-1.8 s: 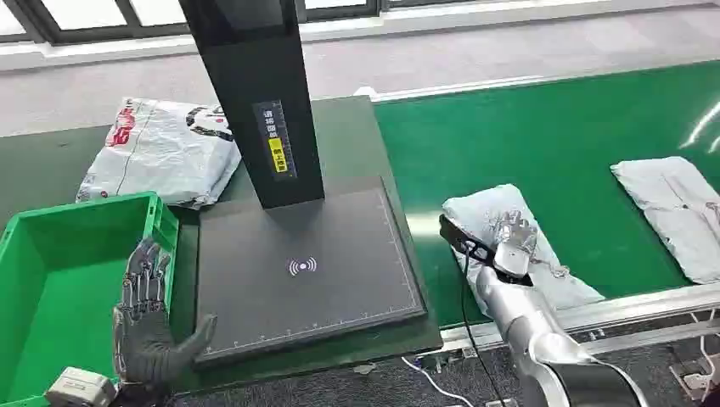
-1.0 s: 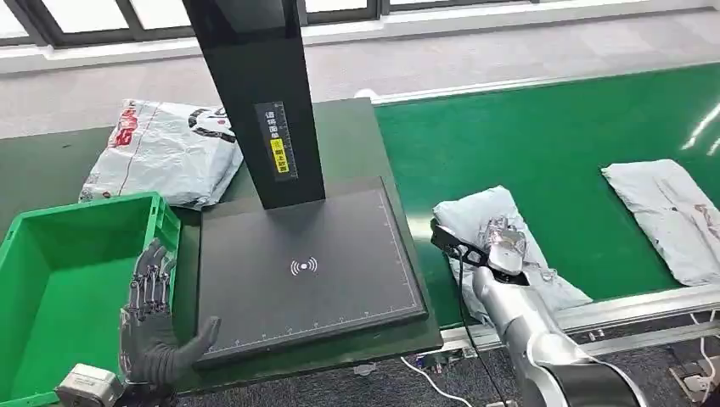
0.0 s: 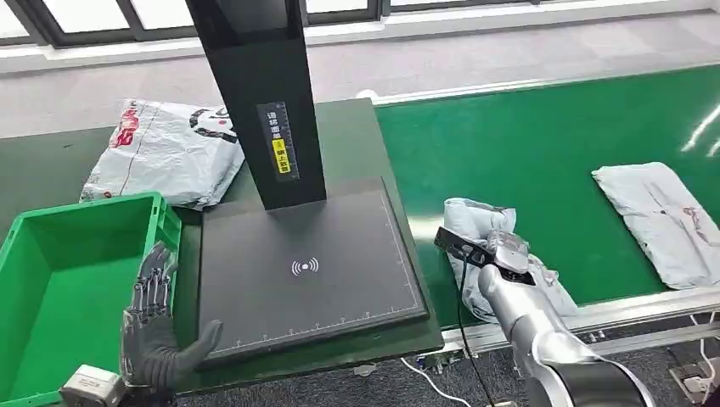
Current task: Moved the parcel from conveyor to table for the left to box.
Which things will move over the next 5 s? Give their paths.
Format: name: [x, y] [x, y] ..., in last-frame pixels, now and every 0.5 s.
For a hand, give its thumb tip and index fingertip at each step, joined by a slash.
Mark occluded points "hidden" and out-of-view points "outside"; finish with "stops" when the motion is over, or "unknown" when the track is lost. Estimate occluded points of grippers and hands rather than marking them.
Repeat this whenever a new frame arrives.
white plastic parcel: [504, 261] [473, 245] [462, 224] [463, 212] [459, 196] [452, 173] [400, 189] [338, 214] [276, 239] [267, 286] [259, 297]
white parcel with red print: [664, 224] [660, 225] [655, 225] [650, 226] [645, 226] [639, 227] [633, 228] [628, 229] [622, 229] [616, 230] [610, 232]
white parcel with red logo: hidden hidden hidden hidden hidden [717, 150] [717, 154] [717, 160] [718, 166] [718, 171] [718, 175]
left robot hand: [218, 324]/[162, 245] [212, 331]/[152, 251] [207, 335]/[147, 254] [207, 335]/[146, 254] [208, 331]/[147, 250] [210, 324]/[148, 242] [212, 320]/[151, 238] [213, 316]/[155, 235] [215, 313]/[159, 232] stops
right robot hand: [477, 247]/[495, 234] [465, 235]/[485, 213] [466, 218]/[489, 201] [472, 208]/[495, 195] [468, 195]/[493, 182] [462, 174]/[487, 164] [406, 186]/[426, 173] [338, 207]/[351, 188] [270, 227]/[276, 202] [254, 266]/[260, 229] [253, 277]/[254, 214]

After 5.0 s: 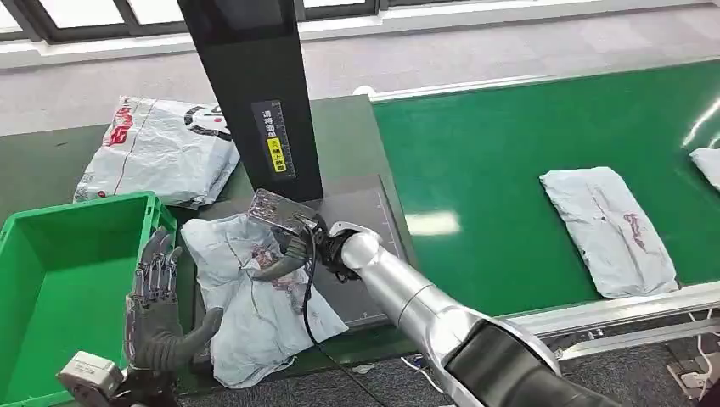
white plastic parcel: [259, 297] [258, 296] [258, 296] [262, 290] [270, 278] [272, 267] [266, 262] [252, 244] [205, 207] [90, 178] [34, 239]
white parcel with red print: [610, 232] [604, 232] [598, 233] [591, 234] [585, 235] [578, 237] [572, 237] [567, 236] [560, 236] [555, 237] [546, 236]
white parcel with red logo: [718, 175] [718, 180] [718, 185] [718, 189] [718, 193] [718, 197] [718, 200] [718, 201] [717, 205] [714, 208] [706, 208]
left robot hand: [218, 310]/[163, 228] [217, 319]/[160, 236] [215, 327]/[158, 244] [242, 318]/[213, 242] [275, 297]/[281, 236] [283, 276]/[295, 238] [274, 258]/[281, 236] [245, 228]/[254, 203] [193, 196]/[190, 155] [74, 169]/[64, 134] [6, 227]/[2, 200]
right robot hand: [253, 277]/[254, 214] [270, 256]/[282, 174] [288, 236]/[310, 134] [325, 235]/[356, 126] [359, 242]/[398, 136] [373, 242]/[418, 139] [395, 245]/[448, 147] [430, 255]/[492, 164] [486, 257]/[514, 174] [546, 260]/[513, 177] [532, 250]/[494, 172]

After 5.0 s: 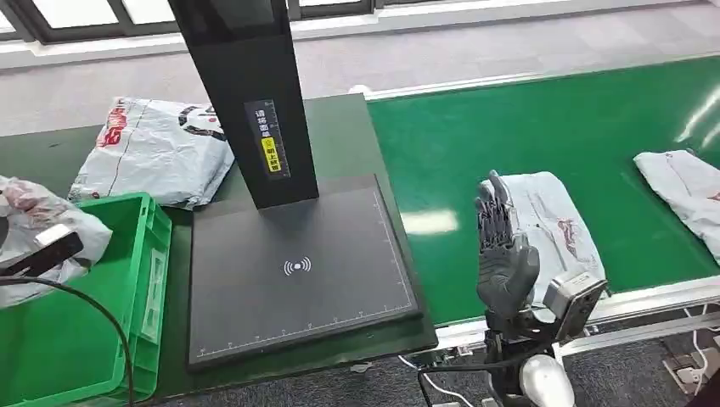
white plastic parcel: [34, 239] [22, 307] [34, 313] [45, 318] [47, 317] stops
white parcel with red print: [546, 236] [539, 238] [533, 239] [528, 241] [522, 241] [516, 243] [511, 245] [504, 246] [502, 250] [504, 259] [484, 277]
white parcel with red logo: [706, 208] [702, 210] [697, 211] [692, 212] [686, 213] [681, 215] [677, 217] [672, 218] [668, 221] [664, 224] [658, 223]
left robot hand: [6, 227]/[2, 200] [6, 308]/[0, 281] [22, 311]/[24, 269] [39, 315]/[48, 256] [99, 295]/[79, 199] [127, 290]/[92, 180] [144, 295]/[108, 177] [144, 287]/[109, 170] [136, 274]/[99, 162] [134, 271]/[93, 159] [108, 295]/[44, 183]
right robot hand: [532, 250]/[494, 172] [521, 246]/[485, 174] [515, 237]/[483, 169] [510, 227]/[480, 164] [479, 223]/[519, 164] [504, 226]/[534, 168] [502, 240]/[512, 192] [483, 259]/[481, 227] [480, 267]/[480, 242] [484, 269]/[491, 244] [468, 272]/[478, 245]

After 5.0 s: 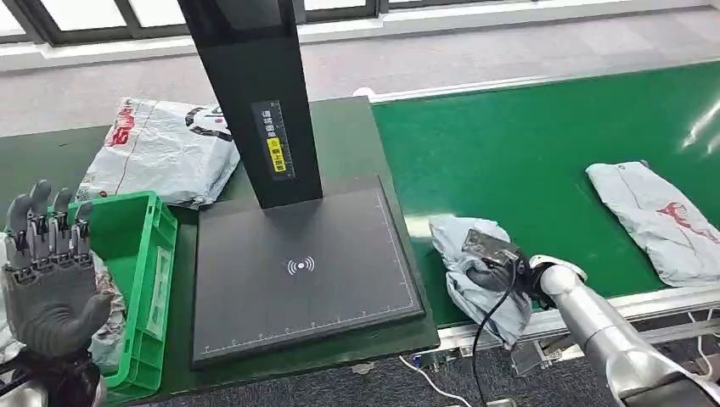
white parcel with red print: [484, 277] [459, 219] [451, 172] [389, 169] [317, 182] [270, 233] [261, 278] [261, 287] stops
white parcel with red logo: [658, 223] [655, 225] [649, 224] [644, 224] [639, 225] [633, 226] [628, 226] [622, 227] [617, 228] [610, 228] [604, 229]
left robot hand: [108, 295]/[44, 183] [91, 320]/[17, 209] [99, 314]/[21, 204] [114, 295]/[41, 184] [131, 274]/[64, 162] [134, 270]/[67, 159] [133, 269]/[65, 159] [155, 273]/[91, 171] [182, 278]/[123, 187] [215, 289]/[194, 215] [235, 298]/[243, 232]
right robot hand: [468, 272]/[478, 245] [477, 221]/[464, 186] [472, 193]/[464, 141] [404, 183]/[394, 135] [320, 182]/[311, 148] [258, 221]/[256, 183] [246, 240]/[245, 180] [291, 224]/[312, 147] [348, 202]/[395, 109] [399, 198]/[461, 95] [412, 203]/[474, 102]

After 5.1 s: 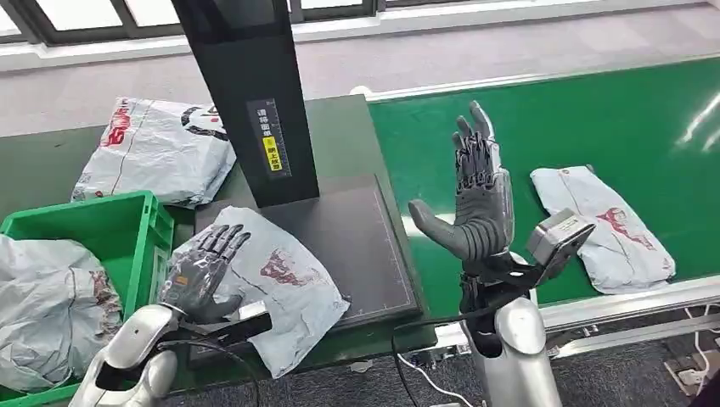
white parcel with red print: [261, 287] [272, 282] [276, 284] [273, 274] [237, 247] [167, 221] [98, 194] [60, 218] [49, 267] [50, 276] [51, 275]
white parcel with red logo: [603, 229] [599, 232] [592, 232] [586, 233] [580, 233] [574, 234] [568, 235] [563, 235] [557, 236] [550, 237] [544, 238]
left robot hand: [238, 299]/[249, 234] [262, 301]/[288, 252] [273, 294]/[292, 262] [272, 279]/[288, 255] [229, 254]/[242, 228] [151, 232]/[157, 203] [72, 209]/[71, 179] [29, 239]/[29, 212] [15, 302]/[12, 272] [23, 309]/[25, 248] [27, 303]/[33, 233]
right robot hand: [413, 203]/[475, 102] [409, 207]/[468, 111] [419, 213]/[479, 122] [432, 218]/[493, 130] [447, 223]/[514, 137] [462, 228]/[532, 146] [476, 234]/[550, 156] [478, 235]/[553, 157] [476, 229]/[548, 151] stops

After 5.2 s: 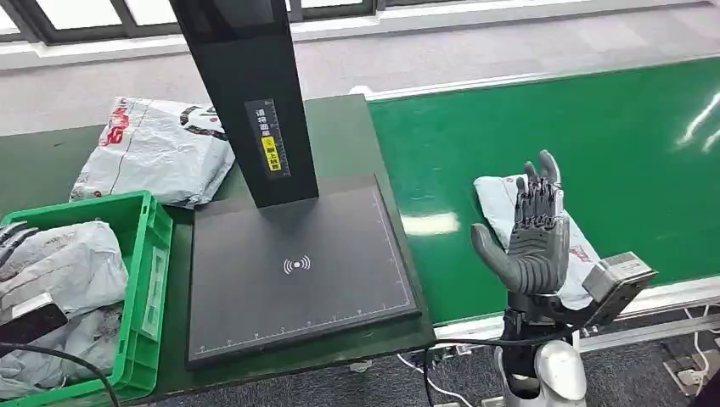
white parcel with red logo: [542, 238] [537, 240] [532, 241] [528, 242] [524, 243] [518, 245] [507, 247] [497, 248] [486, 245] [476, 234] [466, 224]
left robot hand: [28, 301]/[35, 229] [75, 296]/[54, 216] [123, 291]/[73, 202] [150, 296]/[93, 207] [164, 309]/[113, 224] [173, 316]/[126, 234] [174, 315]/[129, 233] [175, 314]/[131, 233] [171, 317]/[127, 236] [162, 325]/[112, 244] [152, 332]/[97, 251]
right robot hand: [475, 226]/[544, 152] [474, 210]/[535, 141] [474, 193]/[526, 130] [479, 200]/[522, 148] [489, 221]/[521, 186] [493, 238]/[517, 213] [487, 250]/[508, 226] [481, 261]/[498, 239] [477, 263]/[493, 242] [476, 252]/[492, 232] [475, 242]/[492, 221]

